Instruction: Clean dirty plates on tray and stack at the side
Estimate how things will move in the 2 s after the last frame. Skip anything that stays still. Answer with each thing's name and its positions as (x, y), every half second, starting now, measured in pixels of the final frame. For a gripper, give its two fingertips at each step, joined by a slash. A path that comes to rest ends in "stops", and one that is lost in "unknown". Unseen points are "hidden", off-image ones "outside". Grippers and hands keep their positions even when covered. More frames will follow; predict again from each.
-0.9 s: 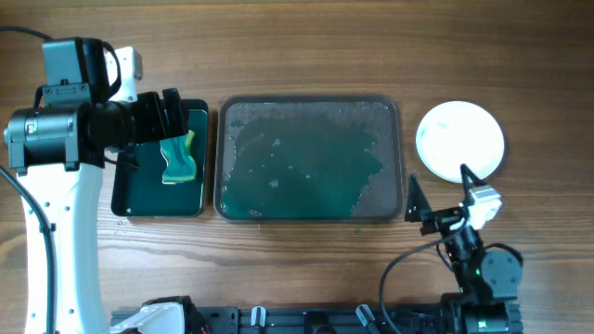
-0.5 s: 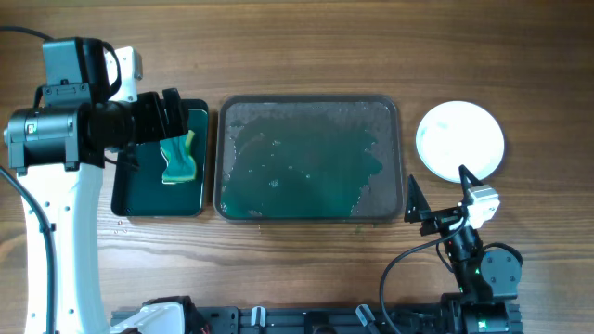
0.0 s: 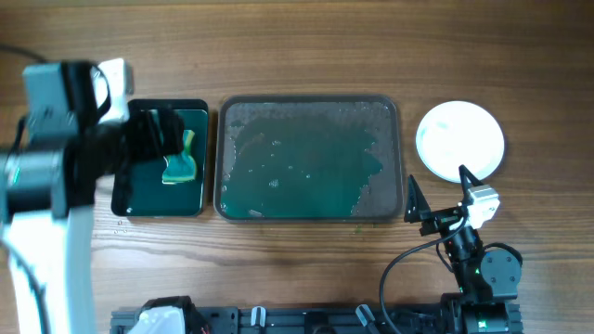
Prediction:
robot's left gripper: (123, 131)/(178, 122) (98, 198)/(164, 195) (140, 169)/(194, 173) (155, 176)/(205, 179) (155, 176)/(205, 179)

